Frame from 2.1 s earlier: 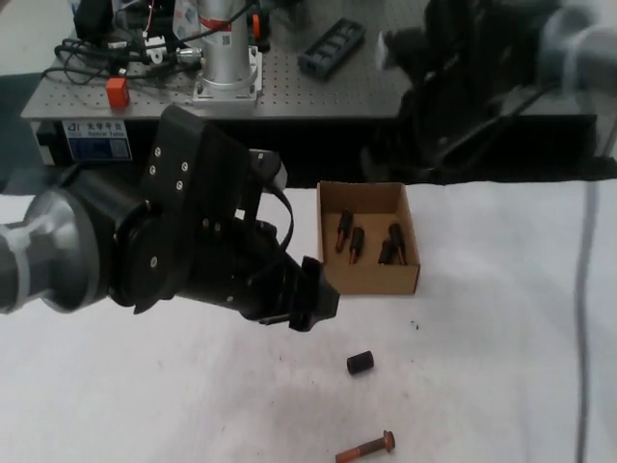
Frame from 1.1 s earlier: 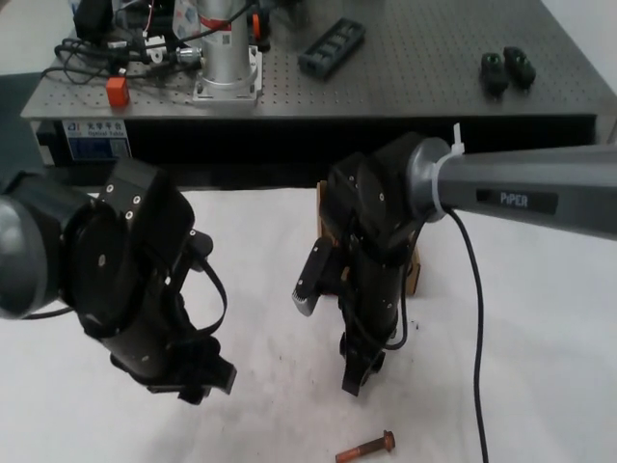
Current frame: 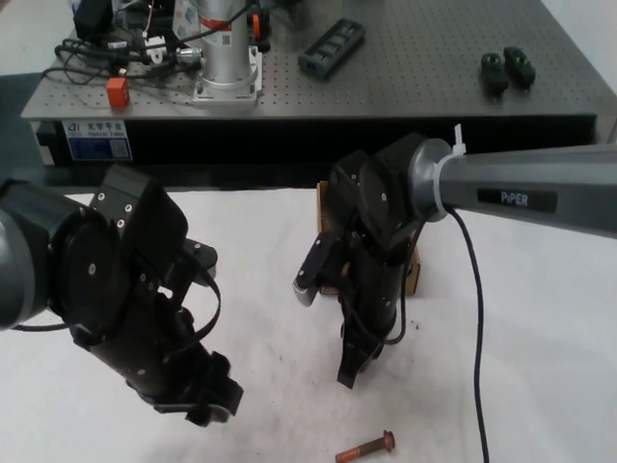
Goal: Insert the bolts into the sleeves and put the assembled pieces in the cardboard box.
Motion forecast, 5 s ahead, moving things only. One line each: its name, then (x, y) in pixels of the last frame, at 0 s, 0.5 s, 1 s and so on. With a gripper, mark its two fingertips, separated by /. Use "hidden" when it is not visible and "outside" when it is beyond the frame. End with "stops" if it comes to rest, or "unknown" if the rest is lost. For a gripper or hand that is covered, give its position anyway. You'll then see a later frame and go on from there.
black sleeve: hidden hidden hidden (536, 325) (513, 352) (462, 340) (411, 284) (420, 253) (427, 224) (419, 200) (367, 206)
rusty bolt: (366, 448) (367, 448) (368, 449) (368, 449) (378, 320) (399, 221) (421, 189) (421, 192) (426, 203) (417, 211) (368, 212)
left gripper: (200, 421)/(218, 361) (260, 434)/(269, 387) (320, 447)/(320, 414) (380, 460)/(371, 441) (389, 320)/(383, 301) (409, 208)/(404, 193) (428, 166)/(423, 154) (422, 168)/(412, 152) (408, 180)/(385, 155) (367, 226)/(340, 186) (223, 391)/(222, 320)
right gripper: (362, 367)/(362, 347) (416, 359)/(419, 341) (471, 352)/(477, 336) (526, 345)/(534, 330) (505, 372)/(511, 358) (454, 360)/(459, 346) (401, 304)/(406, 289) (408, 270)/(414, 256) (414, 237)/(421, 223) (407, 208)/(414, 195) (353, 201)/(366, 191)

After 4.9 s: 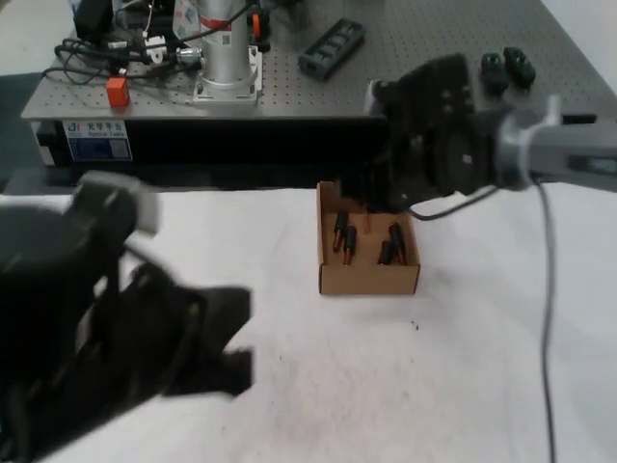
black sleeve: (365, 198) (374, 241) stops
rusty bolt: (366, 205) (373, 244) stops
left gripper: (246, 373)/(244, 303) (133, 461)/(132, 391) (94, 461)/(94, 428) (92, 461)/(93, 448) (98, 461)/(100, 461) outside outside outside outside outside outside
right gripper: (356, 200)/(365, 189) (341, 207)/(369, 200) (411, 264)/(441, 239) (456, 343)/(485, 325) (496, 427)/(522, 423) (497, 422)/(523, 419) (497, 422)/(523, 419) (535, 362)/(563, 359) (565, 320)/(595, 317) (577, 311)/(606, 308) (578, 310)/(608, 307)

